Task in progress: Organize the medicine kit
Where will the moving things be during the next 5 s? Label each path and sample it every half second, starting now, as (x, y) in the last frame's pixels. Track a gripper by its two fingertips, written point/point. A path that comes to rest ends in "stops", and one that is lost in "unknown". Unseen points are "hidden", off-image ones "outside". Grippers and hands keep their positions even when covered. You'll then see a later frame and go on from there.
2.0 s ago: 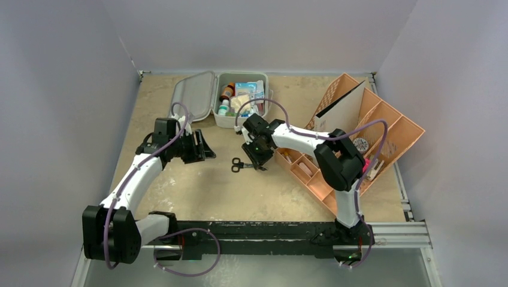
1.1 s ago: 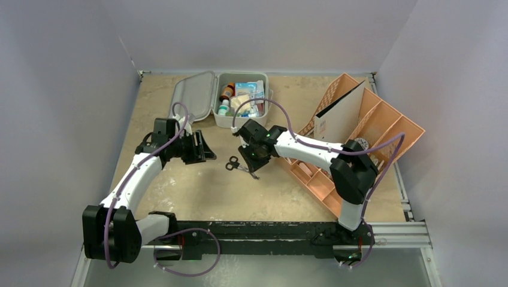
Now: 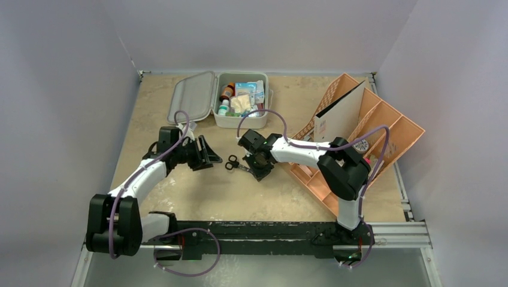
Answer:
black-handled scissors: (239, 166) (239, 166) (240, 163) (242, 161) (244, 159) (249, 159) (254, 157) (260, 155) (266, 153) (271, 154) (272, 153)
robot's left gripper: (214, 164)/(221, 159) (221, 165)/(228, 160) (229, 163)/(236, 159) (233, 154)/(234, 154) (239, 153)/(239, 153) (240, 152)/(240, 152) (240, 150)/(240, 151) (226, 132)/(234, 132) (208, 105)/(219, 105) (206, 99)/(221, 100) (207, 102)/(217, 104)
robot's right gripper: (259, 179)/(259, 179) (259, 179)/(259, 179) (259, 179)/(259, 179) (257, 179)/(259, 178) (253, 154)/(257, 152) (244, 156)/(246, 155) (242, 153)/(242, 153) (255, 145)/(255, 145) (267, 144)/(267, 144) (271, 143)/(271, 143) (271, 143)/(271, 143)

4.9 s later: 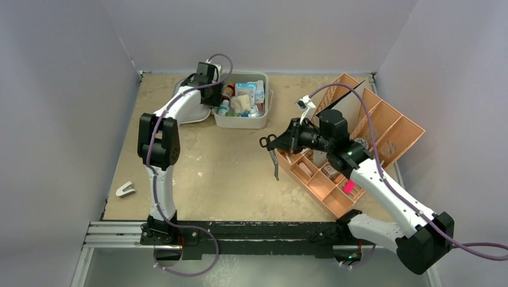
black-handled scissors: (271, 153) (272, 153) (268, 151) (262, 149) (256, 146) (254, 144) (253, 143) (252, 141) (252, 142) stops
grey medicine kit case: (221, 100) (218, 108) (216, 120) (214, 133) (212, 146) stops
robot's left gripper: (206, 102)/(218, 104) (209, 110)/(214, 111) (202, 138)/(207, 138) (198, 160)/(206, 159) (213, 143)/(220, 142) (210, 136)/(216, 136) (209, 140)/(216, 140) (210, 141)/(216, 141) (206, 140)/(213, 140) stops
robot's right gripper: (271, 143)/(271, 143) (271, 143)/(271, 143) (274, 143)/(274, 143) (271, 149)/(271, 149) (259, 145)/(259, 145) (247, 130)/(248, 130) (249, 133)/(249, 133) (249, 128)/(255, 128) (251, 122)/(254, 122) (229, 144)/(236, 140) (233, 146)/(237, 144)

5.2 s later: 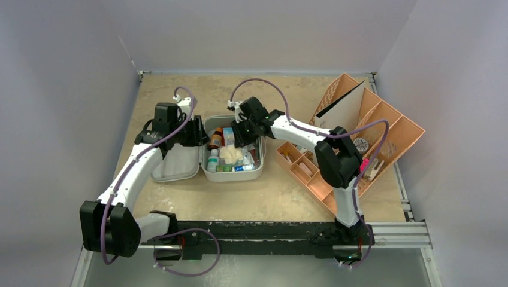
grey medicine kit case: (211, 149) (211, 149) (211, 149) (211, 149) (211, 149) (213, 145) (215, 142) (215, 142) (215, 142) (215, 141) (213, 138)
robot's left gripper: (203, 139)/(210, 139) (185, 144)/(203, 138) (167, 167)/(183, 147) (182, 191)/(189, 166) (187, 183)/(190, 159) (185, 171)/(191, 151) (182, 152)/(191, 139) (170, 154)/(182, 135) (172, 162)/(176, 142) (171, 156)/(173, 137) (165, 142)/(169, 126)
robot's right gripper: (236, 146)/(239, 144) (237, 138)/(242, 136) (231, 142)/(243, 136) (232, 149)/(248, 142) (234, 150)/(252, 142) stops

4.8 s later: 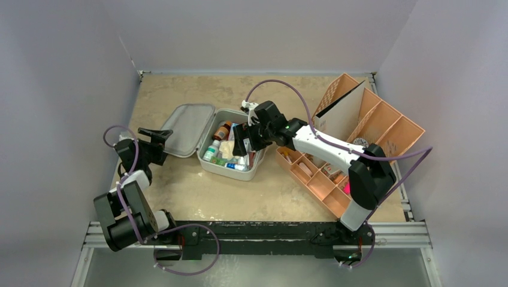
grey medicine kit case: (215, 141) (211, 135) (215, 130) (222, 133) (229, 140) (234, 143) (234, 143) (234, 144) (235, 144) (234, 146) (227, 145)
robot's left gripper: (168, 148)/(170, 131) (164, 136)/(170, 122) (166, 116)/(174, 107) (180, 111)/(186, 104) (195, 121)/(201, 114) (195, 130)/(202, 123) (197, 140)/(203, 134) (201, 142)/(204, 140) (204, 145)/(206, 144) (204, 156)/(205, 155) (205, 162)/(206, 161)
robot's right gripper: (234, 153)/(251, 146) (234, 153)/(251, 145) (237, 150)/(255, 142) (242, 140)/(261, 131) (249, 134)/(268, 125) (245, 138)/(263, 131) (240, 150)/(256, 144) (247, 154)/(263, 149) (249, 157)/(264, 153) (249, 162)/(263, 159) (244, 146)/(256, 141)

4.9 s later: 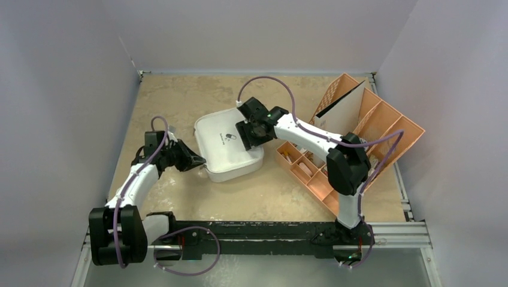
grey medicine kit case: (229, 145) (220, 143) (220, 143) (220, 143) (220, 143) (219, 138) (218, 129) stops
robot's left gripper: (205, 161)/(206, 160) (209, 167)/(211, 163) (211, 160)/(214, 155) (212, 163)/(218, 156) (192, 156)/(199, 150) (193, 157)/(200, 151) (197, 151)/(203, 146) (197, 145)/(203, 139) (197, 145)/(203, 139) (197, 146)/(202, 140) (198, 143)/(205, 136)
robot's right gripper: (245, 149)/(258, 144) (235, 135)/(250, 127) (231, 140)/(253, 134) (235, 165)/(255, 161) (211, 179)/(227, 178) (212, 176)/(223, 176) (229, 156)/(238, 156) (220, 155)/(230, 155) (221, 154)/(229, 154) (227, 153)/(229, 153) (225, 155)/(225, 155)

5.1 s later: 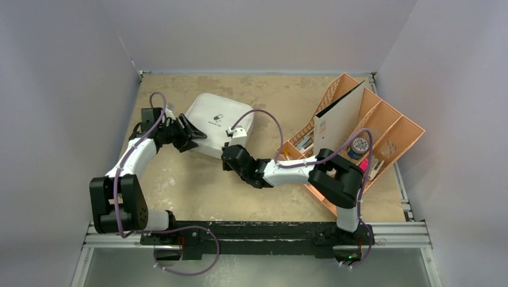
grey medicine kit case: (217, 128) (218, 132) (225, 135) (230, 137) (230, 137) (230, 137) (230, 137) (230, 138) (230, 140) (226, 138) (221, 136)
robot's left gripper: (199, 143)/(206, 135) (205, 156)/(212, 149) (210, 153)/(211, 152) (210, 155)/(212, 153) (210, 154)/(211, 152) (204, 147)/(209, 141) (201, 143)/(206, 138) (201, 146)/(205, 141) (202, 146)/(206, 142) (203, 146)/(204, 144) (198, 147)/(200, 145)
robot's right gripper: (222, 157)/(222, 157) (214, 167)/(214, 167) (217, 168)/(217, 168) (229, 173)/(229, 173) (231, 175)/(234, 174) (208, 167)/(221, 158) (201, 164)/(213, 153) (200, 167)/(210, 156) (204, 181)/(211, 172) (222, 170)/(237, 167) (223, 161)/(238, 159)

